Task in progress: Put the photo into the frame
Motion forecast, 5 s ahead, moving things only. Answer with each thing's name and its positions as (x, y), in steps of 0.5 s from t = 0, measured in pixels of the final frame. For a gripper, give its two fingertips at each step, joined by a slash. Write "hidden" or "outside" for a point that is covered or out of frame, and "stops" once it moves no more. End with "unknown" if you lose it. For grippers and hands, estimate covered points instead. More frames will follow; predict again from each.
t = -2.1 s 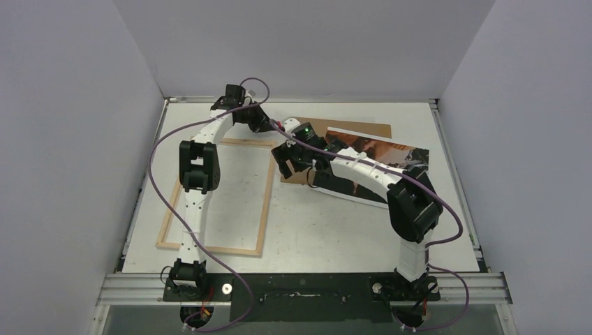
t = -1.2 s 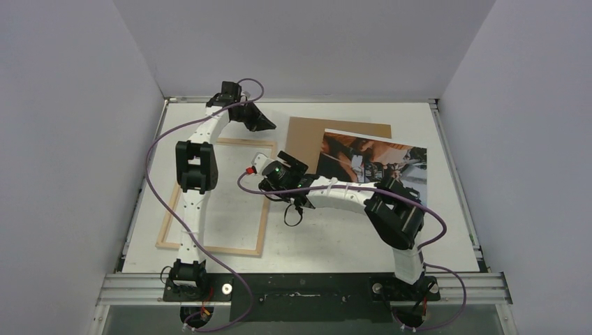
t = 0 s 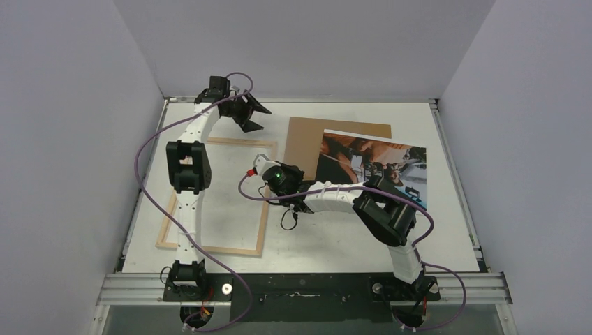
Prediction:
clear plastic sheet: (314, 149) (310, 149) (308, 145) (300, 133) (280, 116) (261, 100) (260, 87) (265, 76) (284, 86) (284, 105) (288, 128)
robot's left gripper: (264, 125)/(270, 113) (231, 113)/(235, 105) (231, 112)/(231, 112) (231, 123)/(231, 122) (224, 129)/(229, 122) (200, 105)/(207, 99) (175, 85)/(185, 80) (180, 66)/(183, 64) (208, 66)/(215, 65) (204, 73)/(221, 77) (199, 76)/(218, 88)
robot's right gripper: (295, 167)/(295, 167) (296, 165)/(296, 165) (294, 160)/(294, 160) (290, 134)/(290, 134) (284, 108)/(284, 108) (282, 85)/(282, 85) (293, 78)/(293, 78) (309, 69)/(309, 69) (306, 74)/(306, 74) (308, 86)/(308, 86) (300, 111)/(300, 111)

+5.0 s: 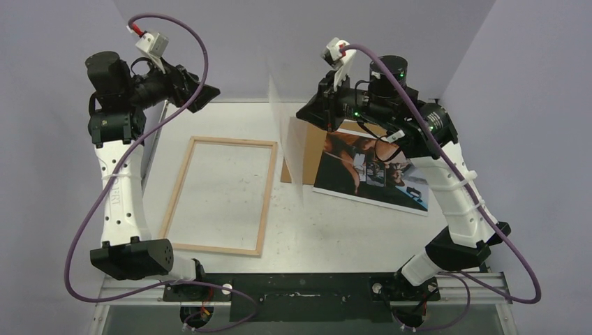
clear plastic sheet: (288, 128) (271, 144) (274, 137) (274, 133) (272, 131) (270, 131) (269, 134) (265, 130) (267, 125) stops
robot's left gripper: (200, 77)/(219, 88) (197, 92)/(218, 108) (196, 75)/(215, 95) (200, 68)/(216, 95) (218, 83)/(220, 102) (222, 88)/(223, 100) (223, 100)/(223, 100) (214, 88)/(214, 88) (213, 83)/(213, 83) (213, 77)/(213, 77) (208, 64)/(211, 76)
robot's right gripper: (299, 111)/(299, 111) (301, 127)/(301, 127) (315, 119)/(315, 119) (319, 119)/(319, 119) (318, 118)/(318, 118) (317, 118)/(317, 118) (313, 120)/(313, 120) (316, 121)/(326, 107) (318, 119)/(322, 109) (318, 116)/(319, 113) (319, 113)/(319, 113)

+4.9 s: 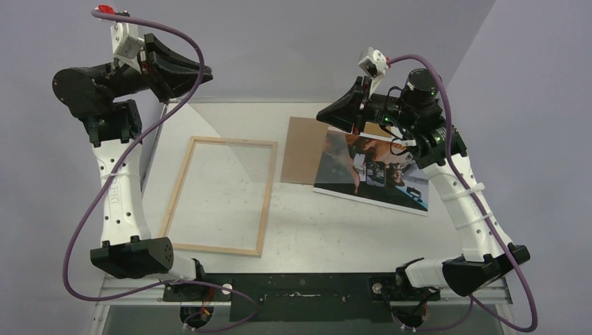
wooden picture frame: (221, 195) (221, 195) (221, 195) (218, 195) (215, 194) (215, 194) (217, 190) (224, 178) (235, 167) (245, 166) (253, 169)
clear plastic sheet: (268, 125) (288, 120) (330, 107) (327, 105) (323, 104) (320, 104) (321, 104) (320, 104) (321, 104) (318, 104) (317, 106)
brown backing board: (338, 153) (338, 153) (338, 153) (338, 153) (338, 153) (338, 153) (338, 153) (340, 152) (348, 150) (352, 150) (354, 150)
printed photo: (374, 170) (374, 170) (374, 170) (374, 170) (374, 170) (374, 170) (374, 170) (377, 169) (385, 166) (390, 163) (393, 161)
robot's left gripper: (211, 71)/(211, 74) (185, 58)/(201, 75) (160, 140)/(183, 129) (171, 194)/(190, 181) (174, 202)/(189, 193) (164, 194)/(181, 184) (163, 199)/(179, 189) (180, 191)/(183, 189) (197, 186)/(200, 185) (204, 184)/(207, 183) (205, 184)/(219, 183)
robot's right gripper: (318, 114)/(318, 114) (324, 109)/(324, 109) (337, 100)/(337, 100) (330, 98)/(330, 98) stops

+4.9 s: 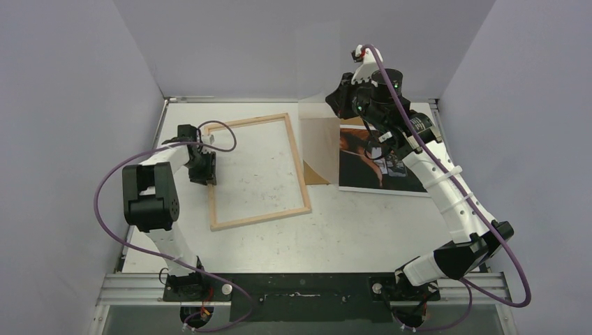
clear plastic sheet: (318, 105) (305, 116) (283, 133) (261, 150) (243, 155) (232, 155) (227, 160) (238, 166) (249, 169) stops
robot's left gripper: (208, 184)/(215, 184) (187, 167)/(205, 161) (171, 175)/(189, 163) (141, 192)/(159, 176) (145, 191)/(162, 175) (147, 191)/(164, 175) (148, 192)/(165, 176) (152, 192)/(169, 177) (175, 188)/(190, 173) (187, 186)/(198, 175) (197, 187)/(203, 179)
robot's right gripper: (328, 98)/(328, 98) (310, 105)/(310, 105) (260, 111)/(260, 111) (247, 125)/(247, 125) (237, 117)/(237, 117) (234, 118)/(234, 118) (224, 123)/(224, 123) (246, 151)/(246, 151) (268, 157)/(268, 157) (272, 160)/(272, 160) (275, 161)/(275, 161)

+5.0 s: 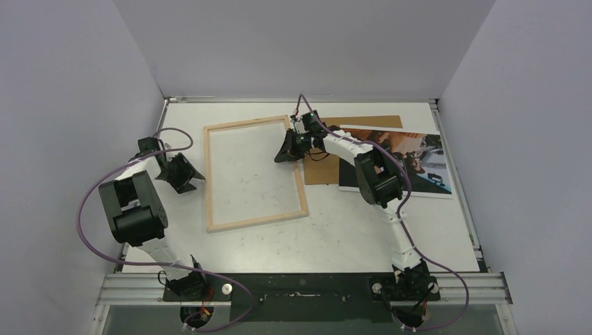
clear plastic sheet: (252, 171) (252, 171) (252, 170) (252, 169) (251, 168) (250, 166) (248, 164) (248, 161) (247, 159) (237, 151) (211, 133)
robot's left gripper: (197, 187)/(204, 179) (201, 188)/(207, 183) (202, 187)/(207, 182) (202, 187)/(207, 181) (204, 185)/(207, 181) (206, 182)/(206, 181) (205, 181)/(205, 181) (205, 181)/(205, 181) (203, 180)/(203, 180) (178, 165)/(180, 163) (167, 170)/(169, 168)
robot's right gripper: (275, 160)/(275, 160) (274, 156)/(274, 156) (276, 152)/(276, 152) (274, 151)/(274, 151) (275, 147)/(275, 147) (270, 145)/(270, 145) (267, 137)/(267, 137) (263, 132)/(263, 132) (260, 125)/(260, 125) (251, 125)/(251, 125) (236, 115)/(236, 115)

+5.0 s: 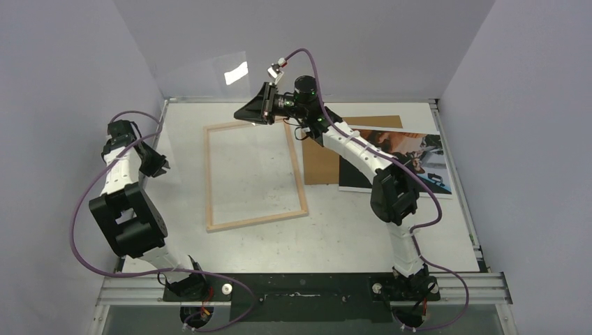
clear plastic sheet: (209, 131) (236, 164) (243, 167) (250, 169) stops
robot's left gripper: (166, 170)/(168, 168) (161, 179)/(162, 177) (168, 179)/(170, 176) (190, 181)/(197, 172) (198, 181)/(205, 171) (202, 181)/(206, 175) (203, 180)/(206, 176) stops
robot's right gripper: (236, 114)/(236, 114) (236, 133)/(236, 133) (257, 145)/(257, 145) (267, 151)/(267, 151) (276, 156)/(276, 156) (274, 155)/(274, 155) (275, 155)/(275, 155) (275, 153)/(275, 153) stops

